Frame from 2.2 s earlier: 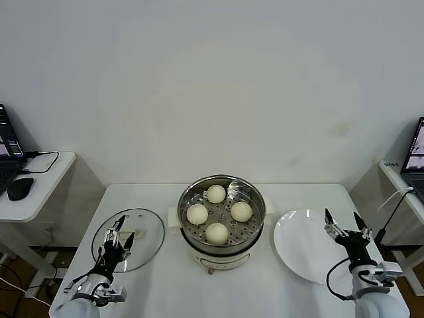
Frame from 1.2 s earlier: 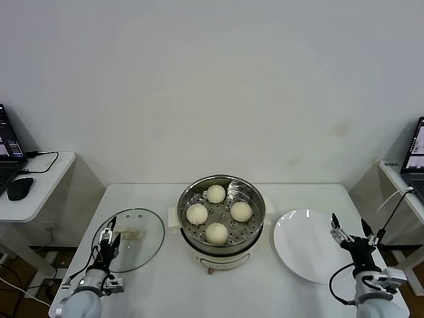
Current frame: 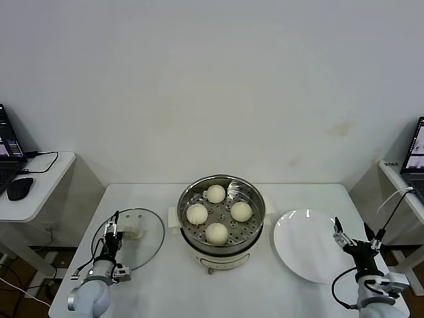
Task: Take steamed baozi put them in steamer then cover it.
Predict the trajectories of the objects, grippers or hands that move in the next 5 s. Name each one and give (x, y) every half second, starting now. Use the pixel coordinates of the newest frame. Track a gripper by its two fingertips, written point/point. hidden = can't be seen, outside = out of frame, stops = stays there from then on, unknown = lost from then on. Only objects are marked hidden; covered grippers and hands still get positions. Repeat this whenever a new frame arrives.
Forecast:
glass lid with cream handle: (128, 240) (128, 240) (127, 240) (124, 240) (118, 232) (123, 220) (128, 209) (163, 204) (200, 202) (220, 204) (220, 205)
robot's left gripper: (119, 212)/(124, 227) (121, 213)/(125, 227) (122, 221)/(124, 226) (121, 222)/(122, 224) (110, 214)/(111, 215) (88, 204)/(89, 205) (106, 185)/(107, 187) (150, 178)/(151, 180) (193, 174)/(194, 176) (216, 178)/(216, 180) (219, 181)/(219, 183)
robot's right gripper: (368, 227)/(341, 220) (369, 228)/(342, 221) (371, 228)/(344, 221) (373, 227)/(345, 221) (370, 223)/(343, 217) (367, 226)/(339, 219) (353, 229)/(325, 224) (344, 235)/(316, 230) (346, 238)/(317, 232) stops

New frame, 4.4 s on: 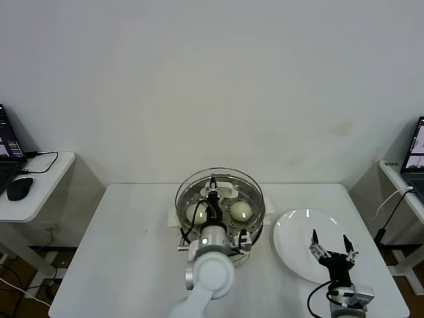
robot's left gripper: (214, 178)/(214, 180) (219, 180)/(219, 182) (218, 183)/(218, 185) (217, 184)/(217, 186) (218, 186)/(218, 187) (220, 188)/(220, 189) (221, 188)/(221, 190) (222, 186)/(223, 199) (209, 180)/(215, 200) (155, 175)/(177, 194) (130, 224)/(159, 236)
robot's right gripper: (348, 238)/(319, 232) (349, 239)/(320, 232) (349, 238)/(321, 231) (351, 238)/(322, 232) (351, 239)/(322, 232) (354, 239)/(325, 232) (354, 239)/(325, 232) (355, 239)/(326, 232) (351, 241)/(322, 234) (334, 242)/(306, 240) (321, 249)/(295, 250)

